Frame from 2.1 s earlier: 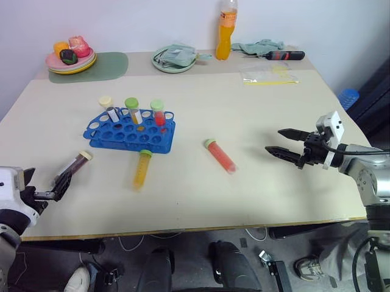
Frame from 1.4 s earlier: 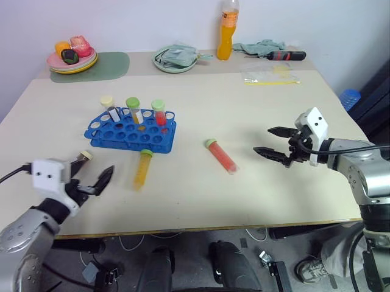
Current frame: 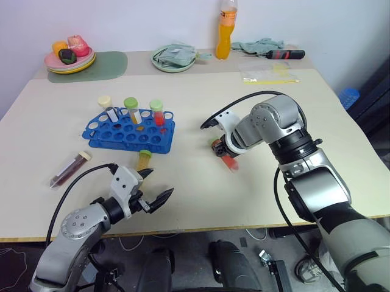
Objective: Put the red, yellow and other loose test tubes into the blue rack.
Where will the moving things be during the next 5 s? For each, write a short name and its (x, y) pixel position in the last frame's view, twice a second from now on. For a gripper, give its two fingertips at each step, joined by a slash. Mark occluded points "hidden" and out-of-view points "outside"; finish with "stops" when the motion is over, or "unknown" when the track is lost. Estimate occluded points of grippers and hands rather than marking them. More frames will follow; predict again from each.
red test tube with green cap: (224, 155) (200, 143) (170, 128) (149, 119) (146, 121) (145, 125) (150, 133) (151, 133) (150, 133) (156, 132) (156, 132)
yellow test tube with green cap: (141, 170) (140, 170) (138, 171) (137, 172) (137, 172) (137, 172) (138, 171) (139, 171) (138, 171) (142, 169) (122, 154)
left gripper: (154, 169)/(174, 188) (136, 165)/(159, 180) (115, 160)/(141, 172) (104, 157)/(131, 166) (105, 158)/(132, 167) (105, 159)/(132, 168) (102, 158)/(129, 167) (95, 154)/(122, 161) (121, 157)/(141, 169) (135, 163)/(150, 169) (115, 147)/(131, 150)
right gripper: (219, 156)/(230, 151) (193, 143)/(204, 138) (162, 127)/(174, 121) (140, 117)/(153, 111) (136, 120)/(149, 113) (134, 126)/(150, 117) (127, 134)/(151, 118) (123, 134)/(140, 106) (172, 165)/(176, 129) (174, 184)/(174, 146) (180, 184)/(183, 150)

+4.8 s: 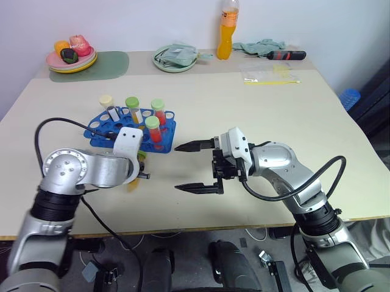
yellow test tube with green cap: (136, 171) (102, 129) (118, 118) (130, 117) (133, 117) (133, 125) (132, 128) (129, 129) (128, 130) (128, 130) (132, 129)
dark brown test tube with cream cap: (73, 168) hidden (74, 167) (76, 166) (77, 165) (77, 165) (75, 166) (73, 168) (68, 164) (63, 159) (93, 118)
left gripper: (130, 166)/(144, 170) (93, 118)/(112, 119) (110, 108)/(124, 109) (122, 107)/(137, 108) (125, 108)/(140, 109) (120, 111)/(146, 112) (46, 92)/(88, 92) (43, 141)/(73, 147) (54, 153)/(74, 159) (63, 150)/(75, 155) (84, 109)/(101, 108)
right gripper: (174, 187)/(174, 149) (189, 181)/(195, 152) (185, 176)/(194, 150) (184, 174)/(195, 149) (184, 174)/(195, 148) (183, 174)/(194, 148) stops

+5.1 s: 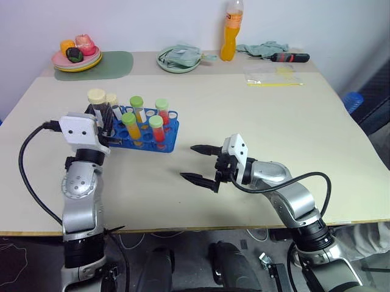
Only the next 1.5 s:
dark brown test tube with cream cap: (102, 114) (104, 117) (107, 125) (106, 126)
left gripper: (91, 104)/(109, 103) (93, 107)/(109, 106) (95, 109)/(118, 110) (57, 131)/(87, 134)
right gripper: (180, 174)/(190, 148) (181, 173)/(193, 148) (181, 172)/(193, 147) (213, 155)/(226, 133)

